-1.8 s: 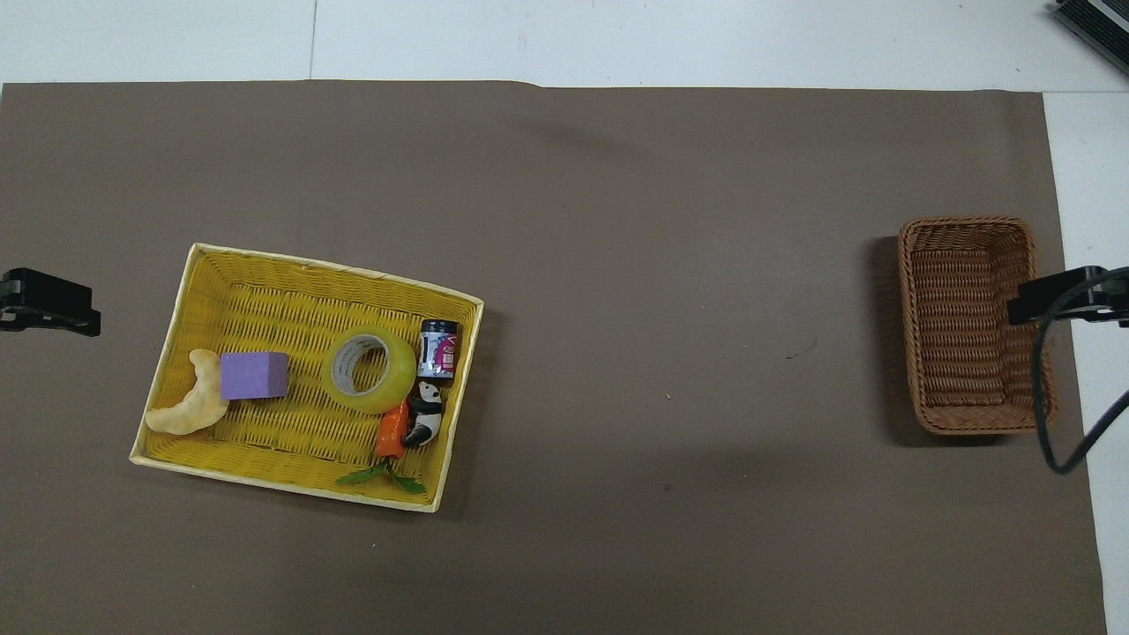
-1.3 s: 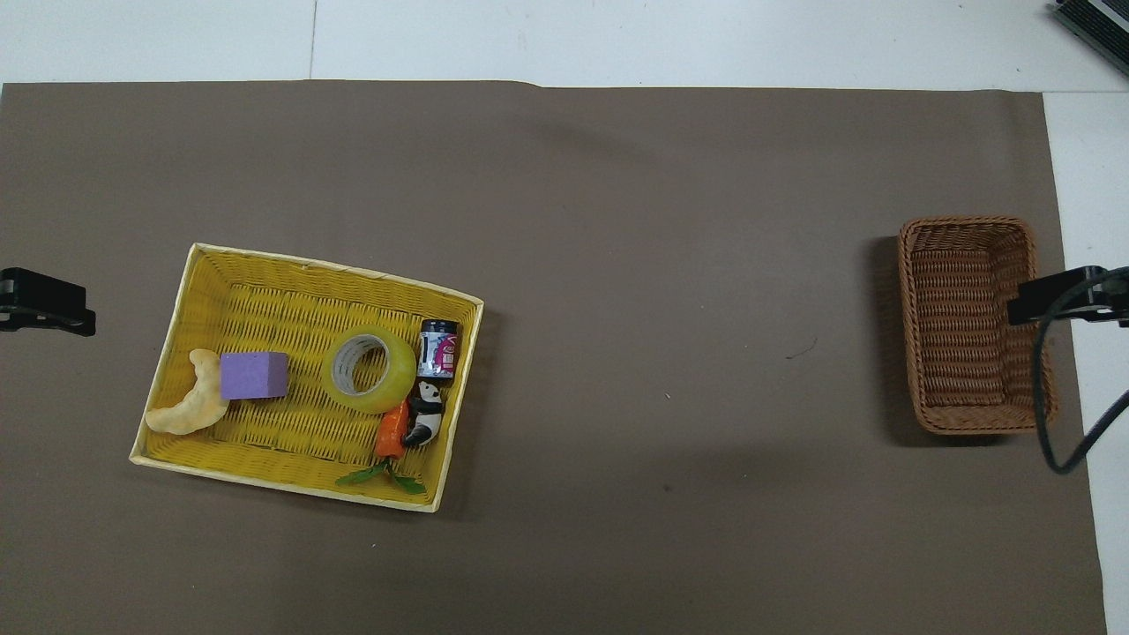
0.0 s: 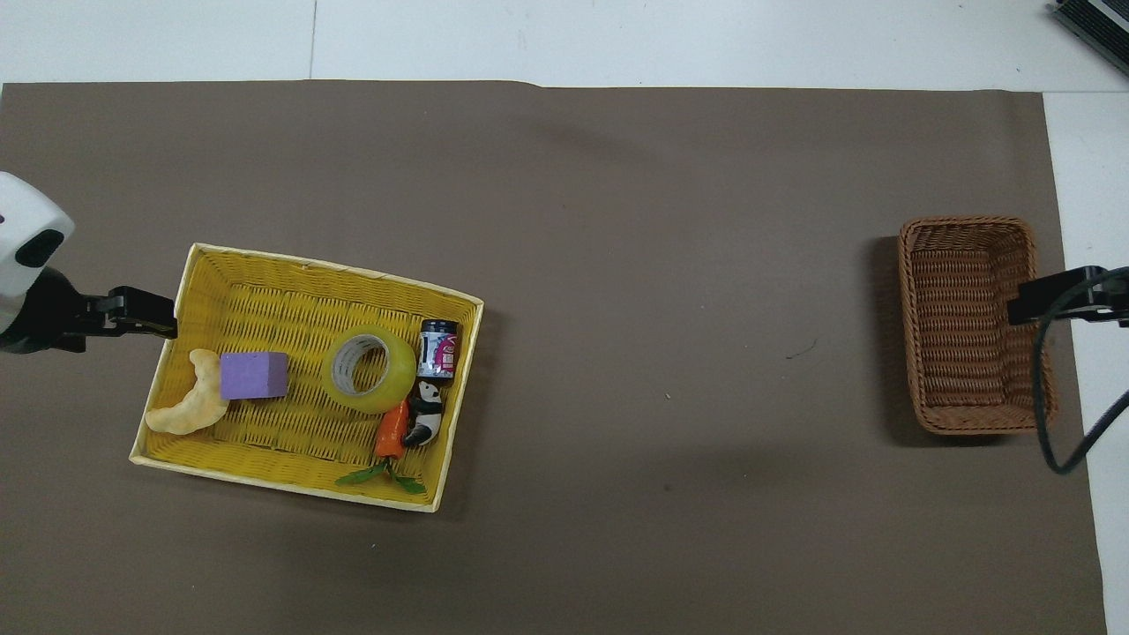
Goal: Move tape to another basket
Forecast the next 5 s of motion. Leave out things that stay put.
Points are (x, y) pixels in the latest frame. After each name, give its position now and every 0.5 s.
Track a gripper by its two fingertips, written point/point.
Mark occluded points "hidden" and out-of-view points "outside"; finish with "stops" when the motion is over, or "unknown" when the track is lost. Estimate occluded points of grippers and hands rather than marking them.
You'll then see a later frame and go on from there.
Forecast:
yellow tape roll: (369, 370) (369, 370) (369, 370) (369, 370) (370, 372) (351, 343) (348, 297) (465, 325) (594, 360) (659, 358) (688, 336)
toy panda: (423, 415) (423, 415) (423, 415) (423, 415) (423, 415) (420, 441) (420, 441) (420, 441) hidden hidden hidden
robot's left gripper: (168, 327)/(80, 340) (231, 337)/(160, 351) (326, 353)/(263, 367) (361, 359)/(300, 378) (362, 379)/(332, 390) (322, 344)/(307, 350) (316, 309)/(301, 319) (439, 335)/(422, 342) (581, 380)/(564, 386) (638, 365)/(621, 374) (672, 340)/(656, 350)
robot's right gripper: (1121, 314)/(1018, 312) (1121, 314)/(1018, 312) (1121, 314)/(1018, 312) (1121, 314)/(1018, 312) (1121, 314)/(1018, 312) (1125, 314)/(1022, 312) (1121, 317)/(1017, 309) (1061, 296)/(962, 299) (861, 275)/(779, 290) (789, 311)/(717, 321) (772, 345)/(705, 358)

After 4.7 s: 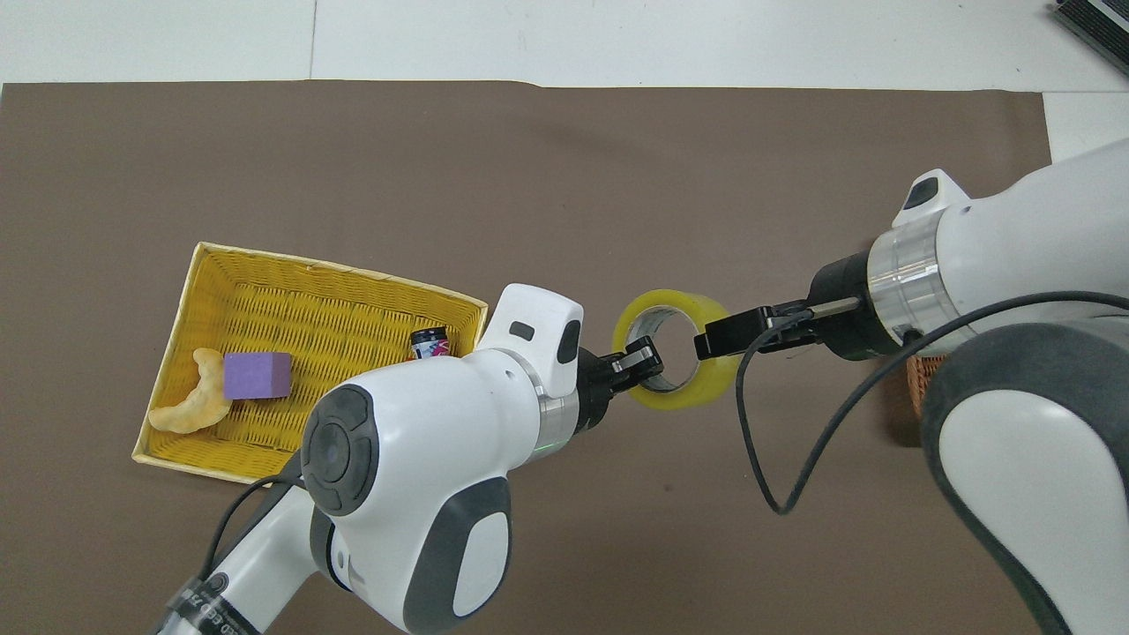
yellow tape roll: (674, 349) (699, 326) (736, 326) (799, 337) (908, 347) (1003, 348) (991, 358) (981, 360) (996, 350) stops
robot's left gripper: (653, 361)/(637, 370) (677, 339)/(661, 349) (693, 336)/(672, 349) (666, 317)/(601, 364) (483, 297)/(421, 339) (306, 274)/(240, 304) (178, 290)/(95, 305) (149, 321)/(59, 338) (140, 324)/(48, 333) (110, 336)/(10, 342) (109, 336)/(9, 342)
robot's right gripper: (774, 335)/(704, 346) (759, 348)/(710, 360) (773, 345)/(732, 353) (850, 325)/(810, 329) (934, 326)/(895, 337) (1055, 323)/(1023, 340) (1028, 336)/(1000, 346) (1015, 346)/(989, 352) (1038, 307)/(994, 313) (1035, 222)/(966, 223) (1011, 267)/(931, 249)

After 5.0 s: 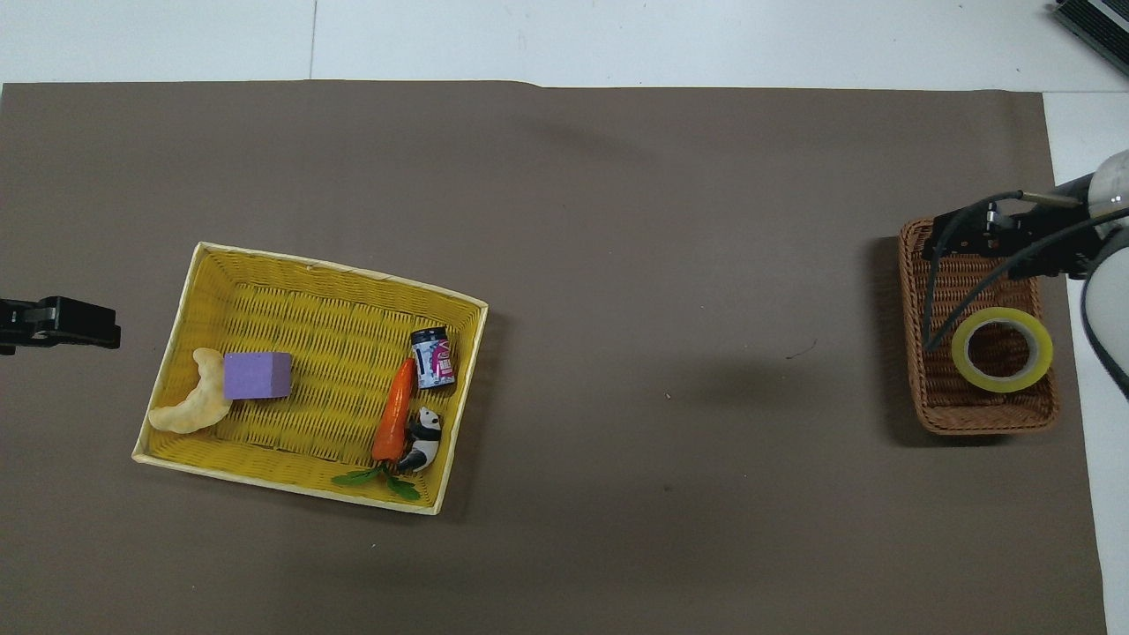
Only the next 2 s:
robot's right gripper: (1015, 270)/(934, 252) outside/(1056, 303) (1118, 340)/(1024, 312) outside/(1036, 313) outside/(1054, 310)

